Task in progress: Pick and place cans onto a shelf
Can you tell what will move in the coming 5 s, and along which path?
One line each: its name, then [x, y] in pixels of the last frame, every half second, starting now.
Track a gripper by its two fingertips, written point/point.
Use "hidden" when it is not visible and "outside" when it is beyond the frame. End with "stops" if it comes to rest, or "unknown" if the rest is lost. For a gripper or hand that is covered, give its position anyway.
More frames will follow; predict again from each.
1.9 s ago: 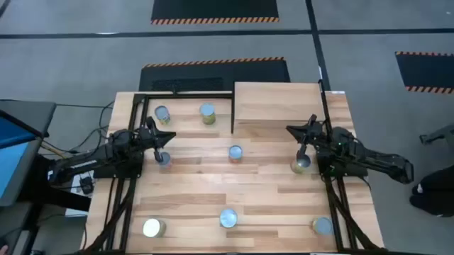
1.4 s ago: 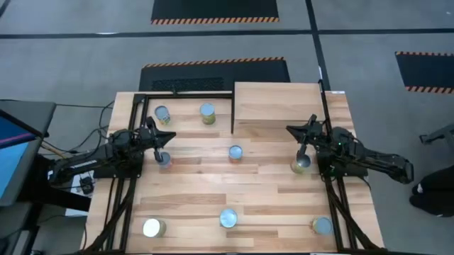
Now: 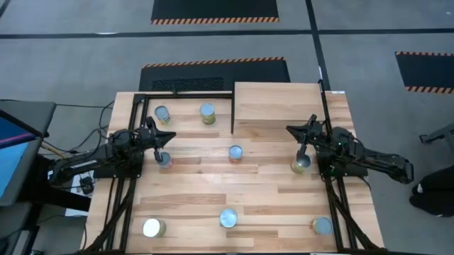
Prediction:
robot's right gripper: [286, 128]/[287, 126] [286, 128]/[287, 126] [286, 128]/[287, 126] [289, 124]/[289, 123] [289, 125]/[289, 125] [282, 134]/[282, 134] [266, 147]/[266, 145] [239, 150]/[240, 142] [234, 161]/[234, 154] [233, 160]/[233, 155] [234, 156]/[234, 155]

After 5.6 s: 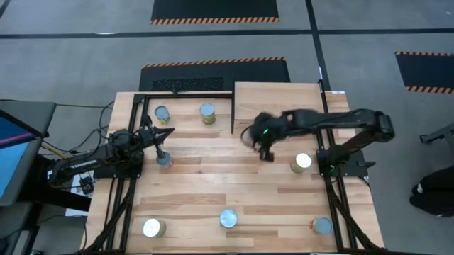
robot's left gripper: [175, 129]/[175, 129] [174, 128]/[174, 128] [174, 128]/[174, 128] [174, 128]/[174, 128] [174, 128]/[174, 128] [174, 128]/[174, 128] [174, 129]/[174, 129] [174, 129]/[174, 129] [173, 126]/[173, 126] [179, 133]/[179, 133] [185, 140]/[185, 140]
robot's right gripper: [254, 140]/[255, 139] [287, 95]/[287, 94] [298, 87]/[298, 87] [303, 85]/[303, 85] [301, 86]/[302, 86] [301, 87]/[302, 86] [302, 78]/[305, 76] [293, 87]/[294, 86] [277, 125]/[277, 124] [272, 143]/[272, 142] [263, 147]/[263, 146]

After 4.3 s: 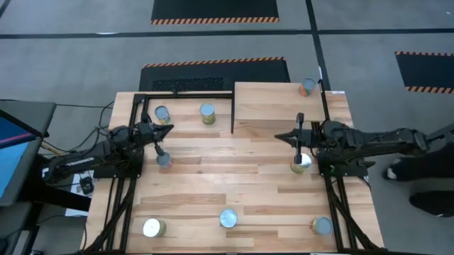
robot's left gripper: [174, 126]/[174, 126] [184, 139]/[184, 139] [179, 148]/[180, 149] [166, 157]/[168, 162] [167, 158]/[168, 163] [167, 159]/[168, 163] [167, 159]/[168, 162] [167, 159]/[168, 163] [167, 158]/[168, 162] [165, 158]/[166, 162] [164, 159]/[165, 160]
robot's right gripper: [275, 137]/[275, 137] [266, 147]/[266, 146] [260, 147]/[260, 147] [259, 153]/[259, 153] stops

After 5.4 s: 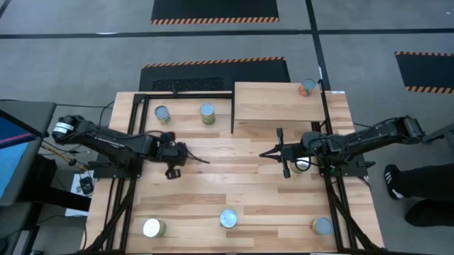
red and blue can: hidden [214, 139] [227, 141] [234, 147] [234, 148] [234, 148] [234, 148] hidden hidden hidden hidden
robot's left gripper: [181, 156]/[181, 156] [210, 141]/[210, 141] [226, 148]/[226, 148] [227, 147]/[227, 149] [228, 154]/[228, 154] [209, 145]/[209, 146] [204, 141]/[204, 142] stops
robot's right gripper: [259, 156]/[259, 156] [259, 155]/[259, 155] [259, 156]/[259, 155] [259, 156]/[259, 156] [259, 153]/[259, 152] [242, 152]/[242, 148] [235, 156]/[234, 147] [232, 154]/[231, 148] [234, 151]/[234, 148] [238, 149]/[238, 148] [268, 134]/[268, 133]

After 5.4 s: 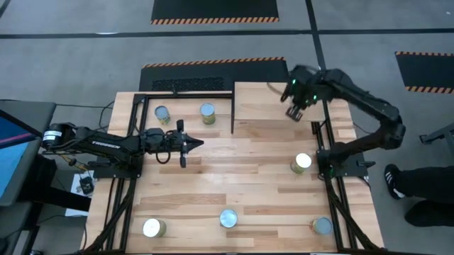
robot's left gripper: [204, 142]/[204, 142] [204, 142]/[204, 143] [204, 142]/[204, 142] [204, 142]/[204, 142] [204, 142]/[204, 142] [204, 142]/[204, 142] [204, 142]/[204, 142] [204, 142]/[204, 143] [204, 142]/[204, 143] [202, 132]/[202, 132] [207, 124]/[207, 128]
robot's right gripper: [295, 104]/[295, 103] [307, 106]/[307, 105] [306, 103]/[306, 103] [307, 102]/[307, 102] [305, 103]/[307, 102] [306, 103]/[309, 100] [305, 92]/[305, 92] [285, 117]/[285, 117] [277, 141]/[278, 139] [260, 162]/[261, 158] [257, 163]/[258, 160]

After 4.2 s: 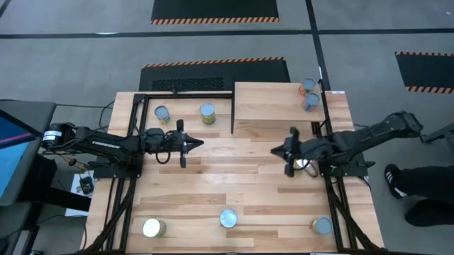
green-labelled can: [208, 114] [208, 114] [208, 114] [208, 114] [208, 114] [207, 114] [206, 116] [210, 131] [218, 152] [223, 155] [223, 155]
robot's left gripper: [204, 142]/[204, 142] [203, 127]/[203, 128] [208, 124]/[209, 130] [211, 119]/[211, 124] [206, 112]/[206, 118] [206, 114]/[206, 118] [204, 116]/[204, 116] [203, 133]/[203, 133] [215, 157]/[215, 157] [219, 158]/[219, 158] [223, 157]/[222, 162]
robot's right gripper: [270, 153]/[270, 150] [258, 163]/[258, 159] [257, 164]/[258, 161] [258, 168]/[258, 164] stops

